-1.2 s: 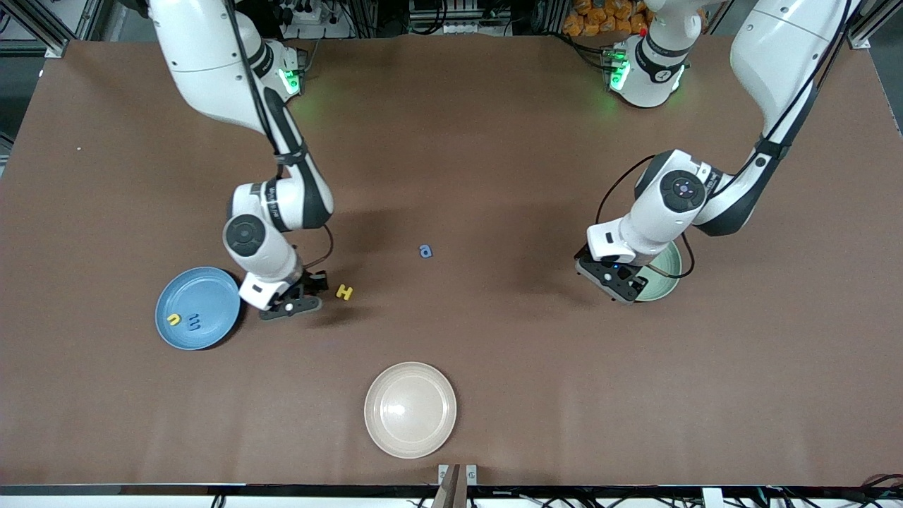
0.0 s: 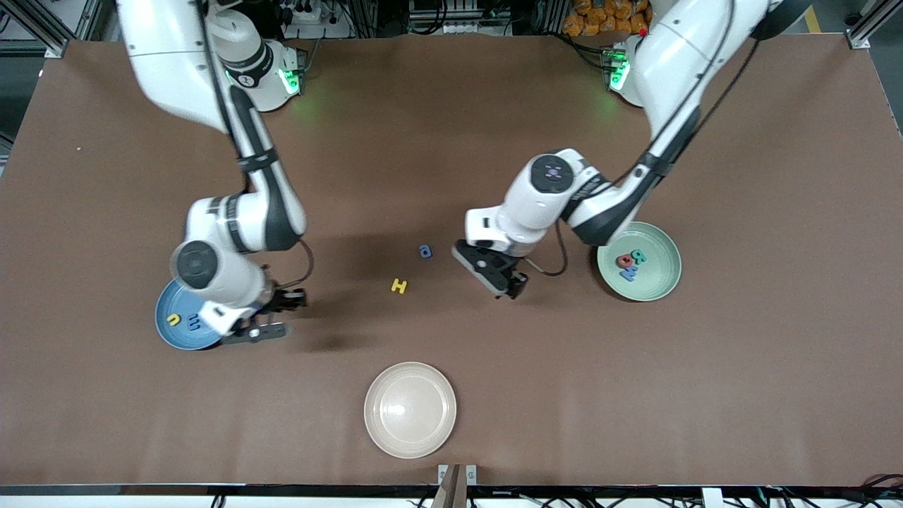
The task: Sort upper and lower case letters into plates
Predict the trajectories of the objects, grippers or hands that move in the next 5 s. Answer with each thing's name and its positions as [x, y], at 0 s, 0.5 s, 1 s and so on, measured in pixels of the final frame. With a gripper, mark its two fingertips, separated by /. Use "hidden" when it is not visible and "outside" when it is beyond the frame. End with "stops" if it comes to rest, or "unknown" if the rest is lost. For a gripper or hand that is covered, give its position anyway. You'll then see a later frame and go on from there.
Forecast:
robot's left gripper: [468, 268]/[497, 296] [413, 271]/[442, 293] [390, 274]/[420, 292] [387, 284]/[415, 299] [389, 288]/[411, 299] [387, 280]/[408, 289] [389, 281]/[407, 288] [393, 283]/[404, 288] [408, 293]/[420, 298] [479, 294]/[491, 302] [576, 275]/[587, 285]
robot's right gripper: [279, 309]/[293, 307] [197, 313]/[211, 309] [177, 312]/[209, 304] [174, 312]/[211, 302] [174, 311]/[212, 302] [175, 311]/[212, 302] [176, 311]/[213, 302] [178, 311]/[215, 302] [181, 311]/[218, 301] [225, 307]/[262, 297] [324, 290]/[360, 275]

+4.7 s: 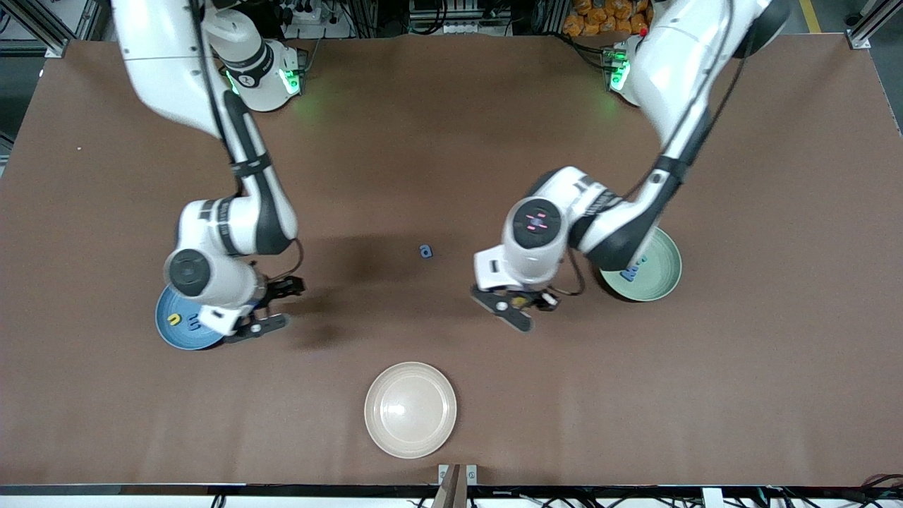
blue letter g: [425, 251] [425, 251] hidden hidden hidden hidden [293, 319] hidden [222, 322] stops
robot's left gripper: [518, 295]/[530, 303] [604, 262]/[615, 271] [619, 246]/[634, 259] [640, 246]/[675, 270] [710, 235]/[763, 250] [752, 203]/[814, 216] [757, 183]/[824, 196] [773, 173]/[840, 183] [772, 168]/[840, 176] [785, 163]/[848, 169] [773, 151]/[837, 159]
robot's right gripper: [261, 303]/[298, 291] [355, 277]/[391, 263] [401, 258]/[434, 242] [410, 254]/[442, 239] [414, 254]/[437, 244] [419, 256]/[428, 252] [316, 304]/[328, 303] [212, 318]/[224, 320] [198, 311]/[214, 312] [133, 283]/[177, 281] [81, 219]/[135, 214]

